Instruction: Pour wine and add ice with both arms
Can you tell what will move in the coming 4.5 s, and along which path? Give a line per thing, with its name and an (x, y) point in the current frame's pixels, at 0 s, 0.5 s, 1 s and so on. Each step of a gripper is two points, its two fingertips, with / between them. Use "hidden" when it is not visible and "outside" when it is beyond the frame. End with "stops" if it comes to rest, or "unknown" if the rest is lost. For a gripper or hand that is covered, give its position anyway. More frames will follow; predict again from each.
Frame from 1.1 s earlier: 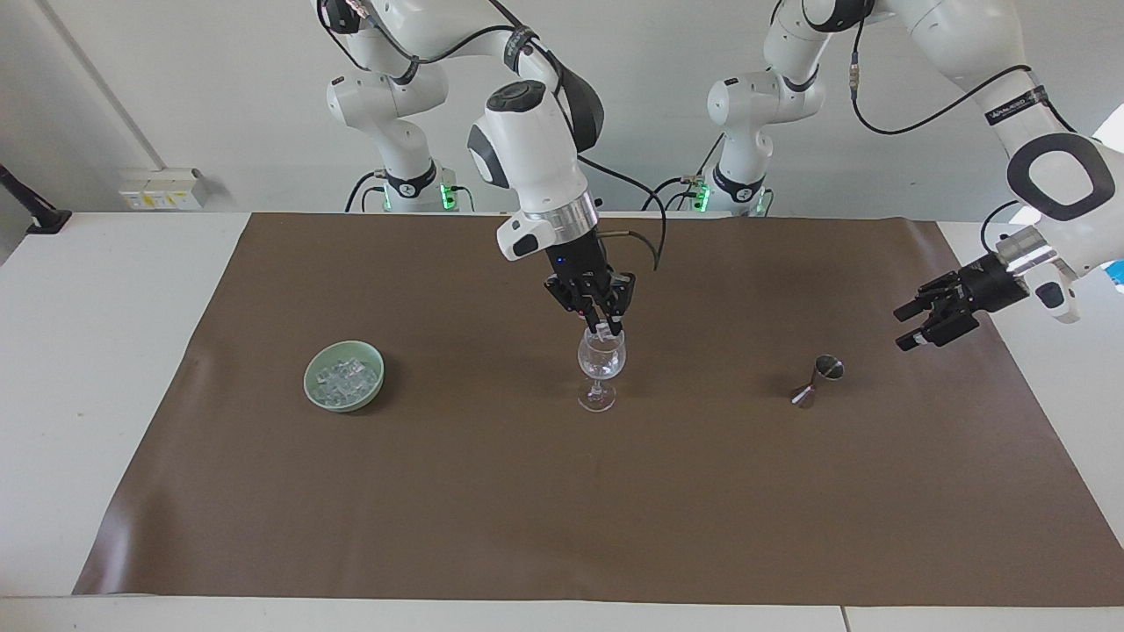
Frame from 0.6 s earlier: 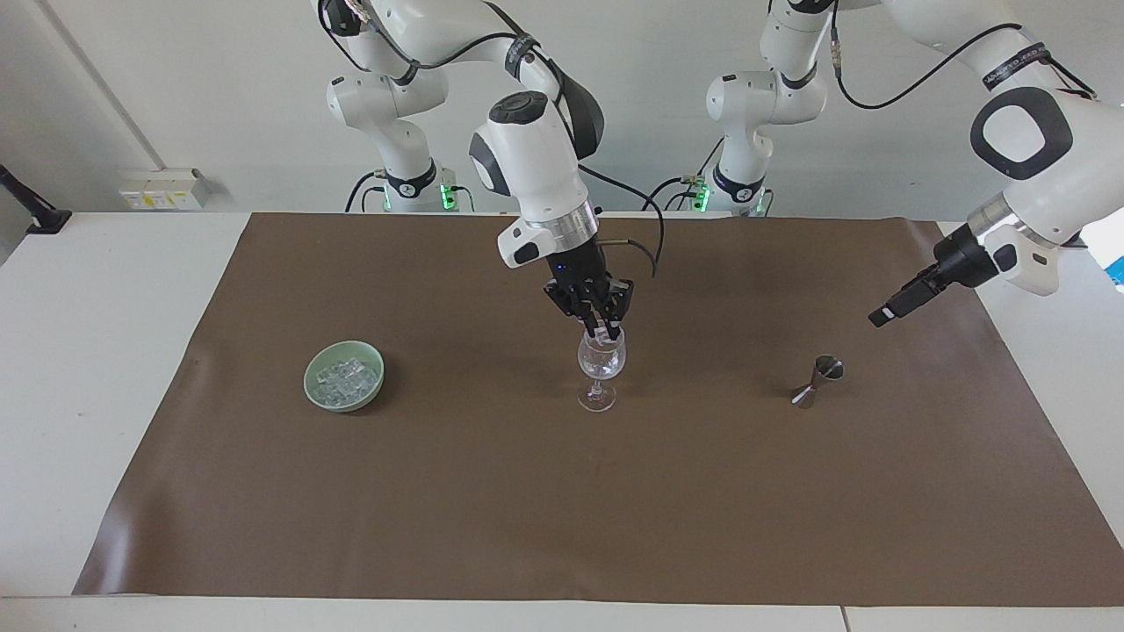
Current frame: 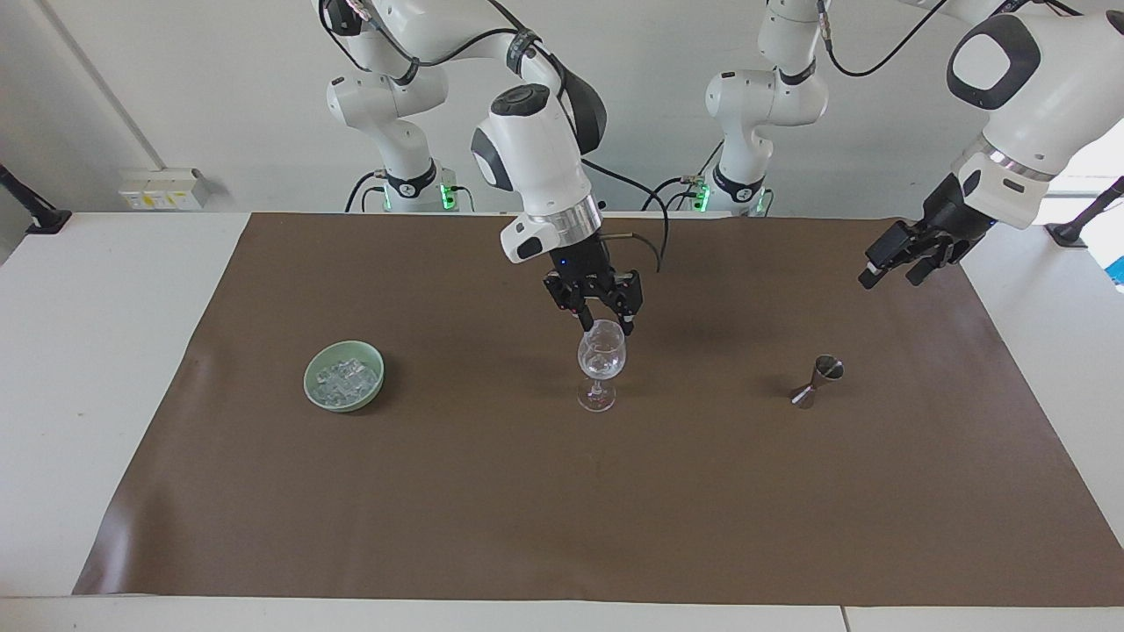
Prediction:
robot's left gripper: (867, 284)/(911, 281) (904, 260)/(957, 261) (932, 229)/(990, 233) (898, 211)/(959, 216) (880, 213)/(942, 219) (864, 217)/(923, 218) (865, 211)/(923, 212) (877, 209)/(937, 208) (868, 211)/(928, 210) (863, 211)/(923, 210)
robot's right gripper: (590, 330)/(625, 333) (517, 326)/(571, 335) (424, 311)/(481, 322) (338, 280)/(398, 293) (274, 252)/(334, 263) (239, 247)/(299, 257) (260, 233)/(318, 241) (260, 215)/(319, 221) stops

